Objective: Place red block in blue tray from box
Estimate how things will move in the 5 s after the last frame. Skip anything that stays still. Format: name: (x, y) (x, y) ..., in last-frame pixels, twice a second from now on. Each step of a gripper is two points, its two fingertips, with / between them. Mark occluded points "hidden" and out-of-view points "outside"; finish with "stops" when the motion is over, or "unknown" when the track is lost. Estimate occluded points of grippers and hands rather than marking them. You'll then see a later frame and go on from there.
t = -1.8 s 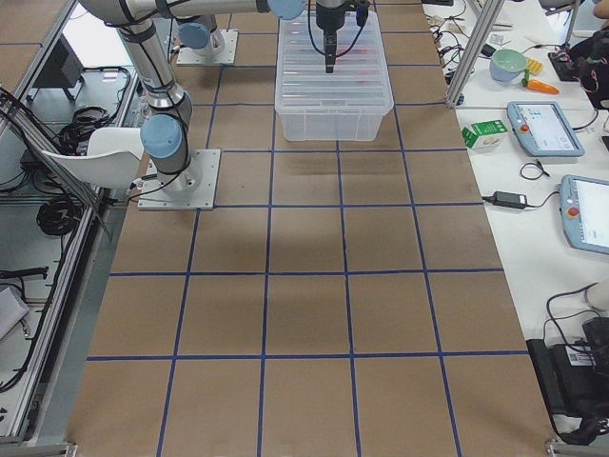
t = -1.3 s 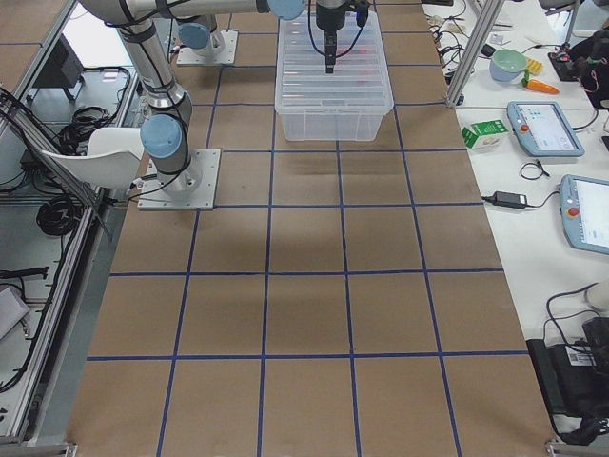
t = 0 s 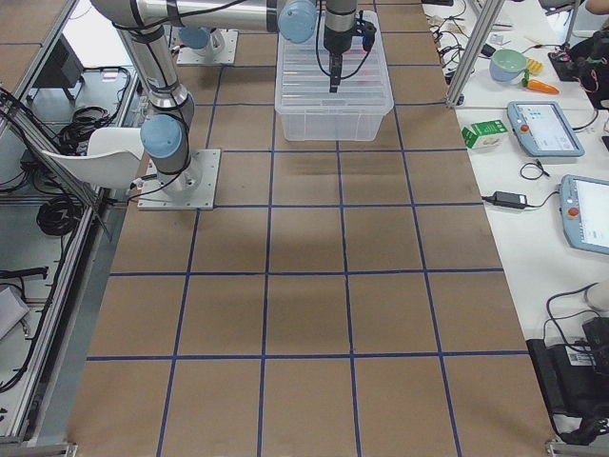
clear plastic box lid: (333, 61) (333, 61) (333, 61) (334, 67) (334, 75) (335, 83) (335, 91) (335, 98) (334, 105) stops
robot's left gripper: outside outside outside outside outside outside outside outside outside outside/(309, 2) (324, 14)/(314, 23)
robot's right gripper: (334, 73)/(333, 92) (338, 99)/(338, 118) (340, 107)/(341, 126) (342, 118)/(344, 137) (343, 129)/(347, 148) (345, 138)/(349, 158) (344, 148)/(349, 170) (343, 158)/(348, 181) (343, 163)/(347, 186) (342, 166)/(345, 189) (344, 150)/(347, 174)

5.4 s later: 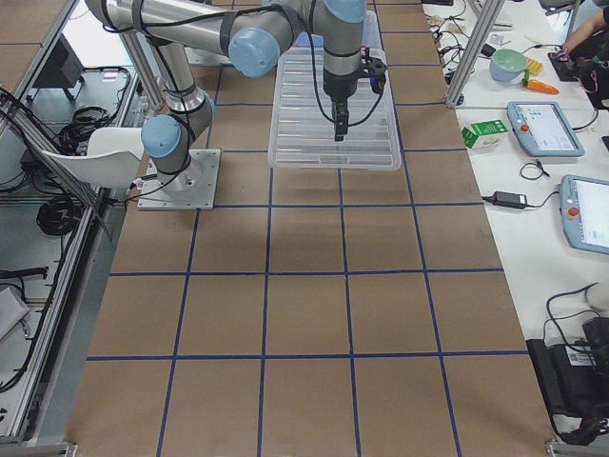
robot's left gripper: (329, 25)/(317, 33) (335, 38)/(321, 45) (338, 48)/(323, 55) (340, 54)/(326, 61) (341, 57)/(327, 64) (339, 60)/(333, 63) (344, 48)/(339, 51) (345, 21)/(340, 25) outside outside (334, 10)/(334, 14)
robot's right gripper: (336, 116)/(339, 140) (334, 91)/(335, 115) (341, 64)/(341, 84) stops

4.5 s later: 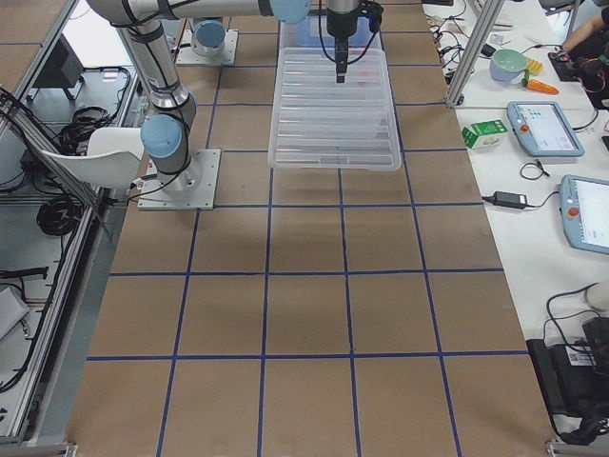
robot's left gripper: outside (334, 8)/(335, 12) (332, 22)/(332, 26) (331, 26)/(331, 30) (331, 28)/(332, 31) (331, 24)/(333, 32) (333, 8)/(334, 18) outside outside outside outside
robot's right gripper: (340, 64)/(341, 83) (340, 64)/(341, 83) (341, 64)/(341, 82) (341, 64)/(341, 83) (341, 64)/(341, 83) (341, 64)/(341, 83) (341, 65)/(341, 83) (342, 66)/(342, 85) (347, 89)/(350, 109) (347, 131)/(350, 154) (335, 168)/(338, 193)

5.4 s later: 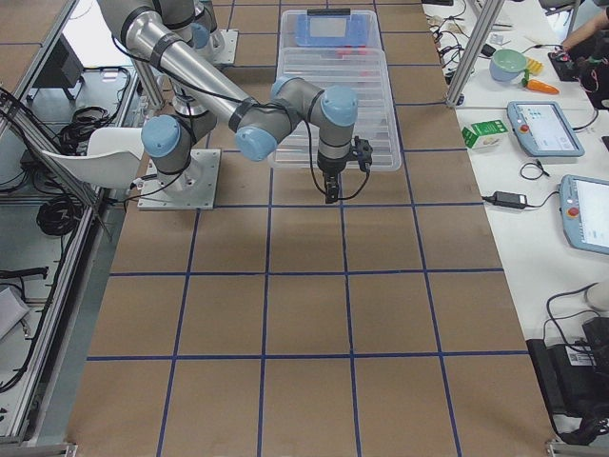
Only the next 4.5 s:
clear plastic box lid: (334, 109) (334, 109) (334, 103) (335, 93) (335, 83) (334, 74) (334, 66) (333, 61) stops
robot's right gripper: (327, 177)/(330, 203) (326, 174)/(327, 199) (328, 163)/(329, 188) (332, 150)/(332, 173) (335, 138)/(334, 160) (338, 125)/(336, 146) (337, 114)/(336, 134) (339, 109)/(338, 129) (341, 79)/(341, 99) (334, 49)/(333, 68)

